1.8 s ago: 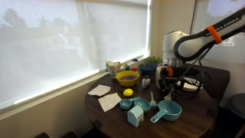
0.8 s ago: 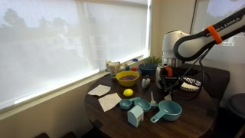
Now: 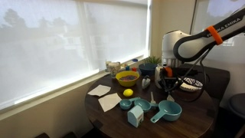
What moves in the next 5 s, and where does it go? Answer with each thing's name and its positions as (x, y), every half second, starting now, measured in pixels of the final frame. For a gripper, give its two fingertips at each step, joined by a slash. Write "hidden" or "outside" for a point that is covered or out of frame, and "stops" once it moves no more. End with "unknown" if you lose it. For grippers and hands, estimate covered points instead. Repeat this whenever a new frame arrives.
beige plastic spoon: (170, 96) (170, 95) (170, 89) (170, 81) (169, 76) (169, 72) (170, 66) (174, 60) (174, 58) (170, 58) (168, 57)
gripper: (170, 95)/(168, 95) (170, 94)/(168, 94) (171, 88)/(168, 88) (170, 80)/(168, 80) (170, 80)/(167, 79) (169, 73)/(167, 73) (170, 66)/(167, 65) (174, 60)/(172, 60) (176, 57)/(174, 57) (172, 57)/(170, 57) (169, 59)/(167, 58)

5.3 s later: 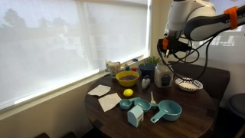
beige plastic spoon: (167, 57) (166, 58) (165, 58) (165, 60) (164, 63) (163, 65) (163, 65) (163, 66) (161, 63) (157, 58) (155, 58)
gripper: (167, 57)/(165, 56) (167, 53)/(165, 53) (167, 52)/(165, 52) (167, 50)/(165, 50) (166, 49)/(164, 49) (166, 48)/(164, 48) (165, 47)/(163, 47) (165, 47)/(163, 47) (164, 52)/(162, 52) (163, 50)/(161, 50) (156, 54)/(154, 54)

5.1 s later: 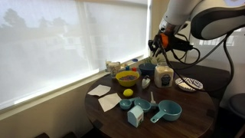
beige plastic spoon: (155, 58) (155, 67) (157, 76) (165, 91) (173, 97) (174, 98) (171, 97) stops
gripper: (155, 56)/(153, 55) (156, 67)/(153, 67) (155, 73)/(152, 73) (164, 89)/(162, 89) (172, 95)/(170, 95) (172, 95)/(170, 95) (170, 95)/(168, 95) (172, 96)/(167, 96) (176, 87)/(163, 87) (176, 87)/(163, 86) (178, 74)/(163, 73)

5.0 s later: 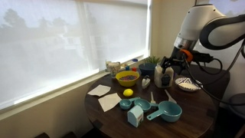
gripper: (178, 74)/(163, 73) (177, 61)/(164, 59) (174, 59)/(166, 59) (170, 63)/(164, 63) (167, 65)/(161, 65) (165, 68)/(160, 68) (165, 69)/(160, 70) (163, 70)/(163, 70) (164, 68)/(163, 68) (164, 59)/(163, 59) (162, 56)/(161, 56)

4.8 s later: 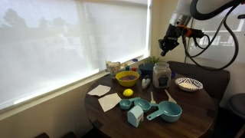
gripper: (163, 56)/(162, 56) (161, 58)/(161, 58) (161, 61)/(160, 61) (169, 77)/(168, 78) (178, 92)/(177, 93) (177, 97)/(176, 98) (175, 99)/(174, 99) (174, 99)/(173, 99) (173, 99)/(172, 99) stops

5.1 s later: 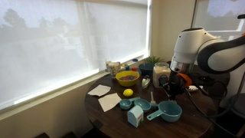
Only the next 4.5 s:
gripper: (172, 99)/(170, 99) (173, 99)/(169, 99) (174, 99)/(168, 99) (174, 97)/(168, 97) (175, 95)/(169, 95) (174, 94)/(170, 93) (173, 92)/(168, 92) (171, 94)/(164, 93) (168, 95)/(163, 94) (168, 95)/(163, 95)

